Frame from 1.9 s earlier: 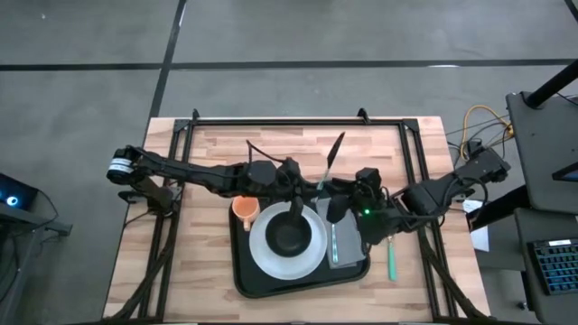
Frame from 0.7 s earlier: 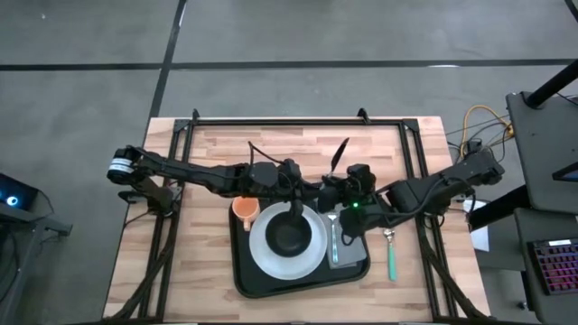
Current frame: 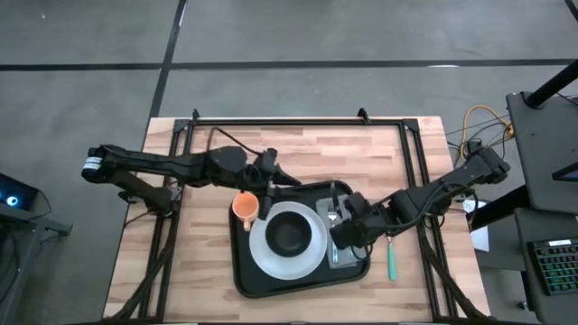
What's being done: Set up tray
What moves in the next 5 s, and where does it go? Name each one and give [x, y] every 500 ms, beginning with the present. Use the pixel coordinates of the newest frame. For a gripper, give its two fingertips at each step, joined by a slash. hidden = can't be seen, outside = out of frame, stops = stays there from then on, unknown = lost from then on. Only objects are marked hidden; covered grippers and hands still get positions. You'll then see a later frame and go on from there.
knife with light blue handle: [340, 216] [342, 225] [343, 231] stops
robot's left gripper: [302, 185]/[302, 194] [285, 176]/[284, 186] [279, 174]/[278, 184] [279, 175]/[278, 184] [279, 175]/[278, 184] [278, 179]/[277, 188] stops
robot's right gripper: [341, 228]/[342, 228] [340, 240]/[341, 239] [342, 238]/[342, 238] [342, 238]/[342, 238] [340, 240]/[340, 240] [337, 238]/[339, 238] [337, 236]/[340, 236] [332, 232]/[332, 232] [333, 232]/[333, 232] [337, 233]/[337, 233] [339, 231]/[339, 231]

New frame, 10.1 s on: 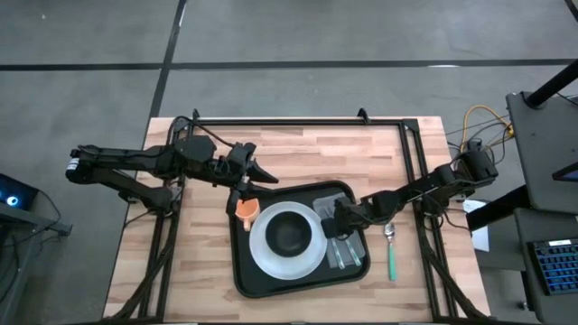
robot's right gripper: [330, 232]/[330, 232] [329, 227]/[330, 227] [330, 228]/[334, 227] [341, 235]/[345, 234] [344, 234]/[347, 233] [342, 236]/[345, 235] [343, 235]/[344, 235] [337, 234]/[338, 234] [341, 228]/[341, 227] stops

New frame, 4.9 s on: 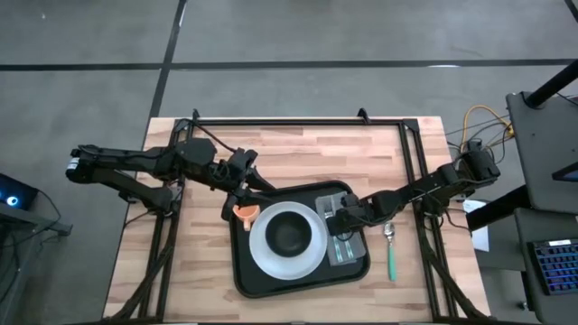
spoon with green handle: [391, 252] [391, 252] [391, 252] [391, 252] [391, 252] hidden hidden hidden hidden [351, 223] [350, 224]
robot's right gripper: [340, 227]/[342, 227] [337, 227]/[342, 225] [377, 234]/[385, 233] [382, 240]/[392, 239] [387, 240]/[395, 239] [389, 242]/[398, 242] [385, 246]/[393, 246] [387, 247]/[388, 246] [365, 228]/[366, 228] [347, 217]/[347, 217] [345, 221]/[347, 221]

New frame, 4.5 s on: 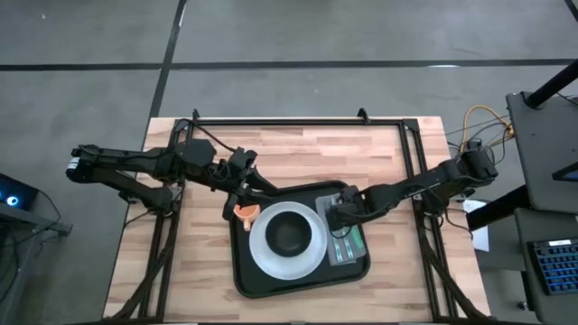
robot's left gripper: [277, 191]/[275, 200] [277, 191]/[274, 200] [276, 191]/[273, 200] [222, 176]/[217, 184] [222, 176]/[216, 183] [212, 172]/[209, 180] [214, 182]/[211, 190] stops
robot's right gripper: [347, 217]/[347, 217] [345, 221]/[347, 221] [346, 223]/[352, 220] [367, 221]/[371, 216] [382, 220]/[383, 213] [383, 208]/[384, 203] [384, 208]/[384, 204] [386, 214]/[386, 211] [383, 214]/[383, 210] [376, 206]/[377, 202] [363, 246]/[360, 240]

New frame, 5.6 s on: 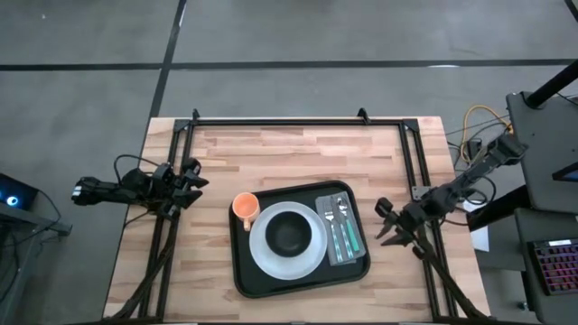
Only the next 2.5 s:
robot's right gripper: [379, 244]/[375, 239] [392, 248]/[388, 244] [397, 236]/[392, 232] [389, 235]/[385, 231] stops

